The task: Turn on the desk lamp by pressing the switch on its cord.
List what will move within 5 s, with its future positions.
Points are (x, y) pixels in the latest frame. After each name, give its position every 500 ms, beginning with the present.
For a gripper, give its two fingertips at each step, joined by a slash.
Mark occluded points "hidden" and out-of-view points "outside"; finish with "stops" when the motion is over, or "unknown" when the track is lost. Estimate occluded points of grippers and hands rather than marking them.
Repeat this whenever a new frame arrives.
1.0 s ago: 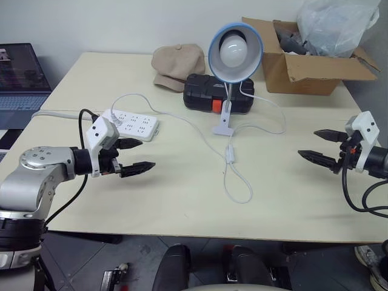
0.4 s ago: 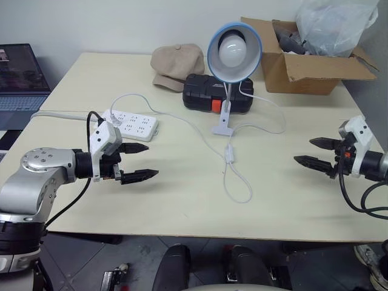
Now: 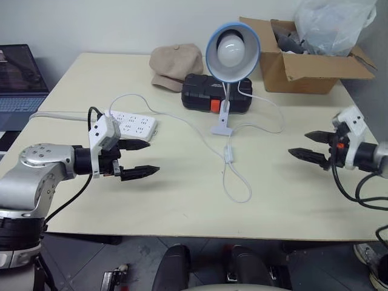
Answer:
white inline cord switch: (229, 154) (229, 154) (229, 154) (229, 154) (230, 153) (222, 135) (217, 139) (215, 143) stops
left gripper: (160, 168)/(151, 144) (177, 180)/(171, 153) (183, 185)/(177, 157) (184, 187)/(178, 159) (184, 188)/(178, 160) (200, 167)/(190, 146) (219, 151)/(210, 139) (223, 149)/(213, 139) (222, 150)/(216, 145) (222, 151)/(216, 147) (218, 156)/(211, 150)
right gripper: (288, 150)/(304, 135) (245, 141)/(256, 134) (220, 143)/(224, 142) (218, 145)/(221, 146) (221, 145)/(224, 146) (215, 124)/(218, 126) (209, 126)/(212, 129) (206, 132)/(210, 133) stops

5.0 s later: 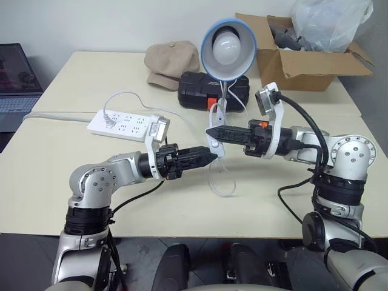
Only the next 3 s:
white inline cord switch: (215, 144) (215, 149) (215, 147) (214, 143) (217, 145) (223, 153) (226, 156)
left gripper: (218, 156)/(211, 150) (224, 152)/(218, 149) (225, 152)/(219, 150) (223, 156)/(215, 149) (218, 168)/(210, 155) (209, 190)/(201, 167) (206, 199)/(198, 171)
right gripper: (205, 131)/(209, 133) (203, 138)/(207, 139) (204, 136)/(208, 136) (203, 132)/(208, 133) (207, 134)/(211, 135) (216, 143)/(220, 145) (220, 146)/(223, 149)

